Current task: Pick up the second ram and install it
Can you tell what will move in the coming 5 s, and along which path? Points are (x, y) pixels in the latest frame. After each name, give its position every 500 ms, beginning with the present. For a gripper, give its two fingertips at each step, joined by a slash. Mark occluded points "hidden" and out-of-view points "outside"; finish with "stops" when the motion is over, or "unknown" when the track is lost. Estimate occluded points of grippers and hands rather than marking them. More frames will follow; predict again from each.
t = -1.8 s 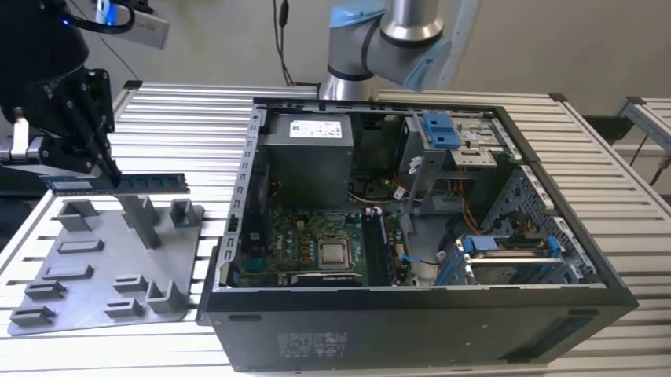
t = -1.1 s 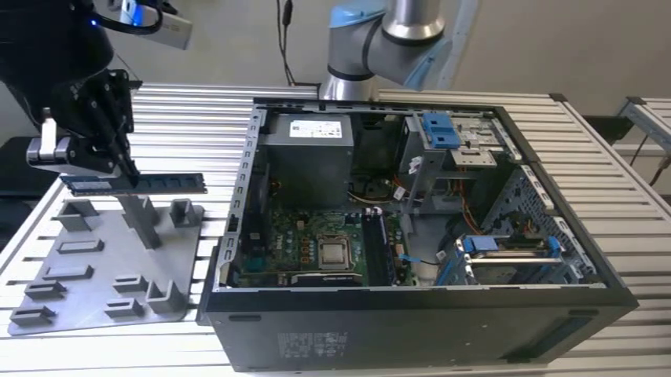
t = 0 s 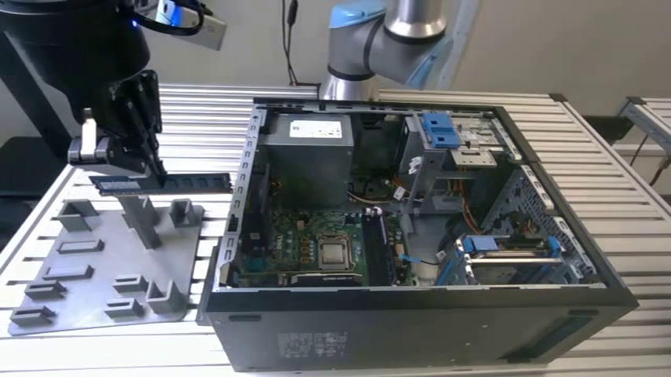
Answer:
RAM stick: (160, 184) (172, 184) (184, 184) (196, 184) (211, 184) (225, 184) (240, 184) (255, 184) (270, 184) (286, 184) (301, 184)
gripper: (154, 185)/(153, 188) (166, 185)/(165, 188) (178, 184)/(177, 187) (190, 184)/(189, 187) (203, 184)/(203, 187) (217, 184)/(216, 187) (232, 184)/(231, 187) (248, 183)/(248, 186) (264, 183)/(264, 186) (279, 183)/(279, 186) (294, 183)/(294, 186)

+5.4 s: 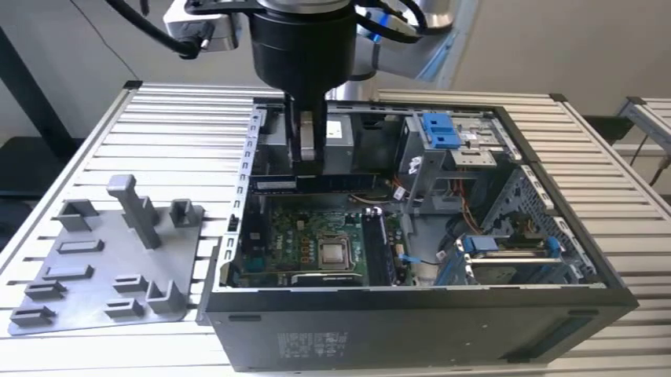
RAM stick: (313, 184) (329, 184) (344, 184) (360, 184) (373, 184) (386, 184) (398, 184) (403, 183) (404, 180) stops
gripper: (306, 183)/(306, 185) (321, 182)/(321, 185) (337, 182)/(337, 185) (351, 182)/(352, 185) (365, 182)/(366, 185) (378, 182)/(379, 184) (391, 181)/(392, 184) (399, 181)/(400, 184) (402, 181)/(403, 184) (402, 181)/(403, 183) (400, 176)/(401, 179)

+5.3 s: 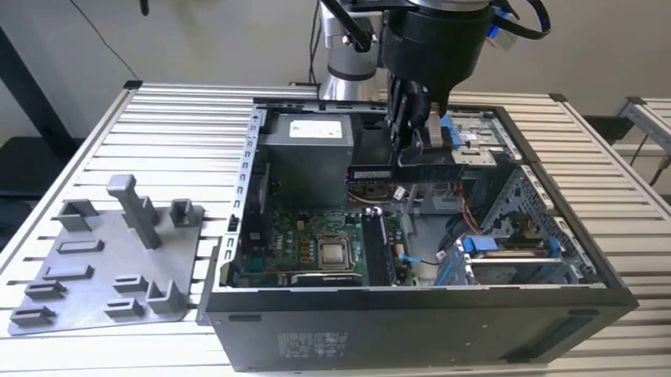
RAM stick: (407, 174) (405, 166) (404, 161) (404, 157) (402, 151) (401, 146) (399, 141) stops
gripper: (399, 171)/(400, 174) (397, 163)/(398, 166) (396, 157)/(397, 159) (396, 155)/(397, 157) (396, 154)/(397, 157) (394, 147)/(394, 149) (391, 137)/(391, 140) stops

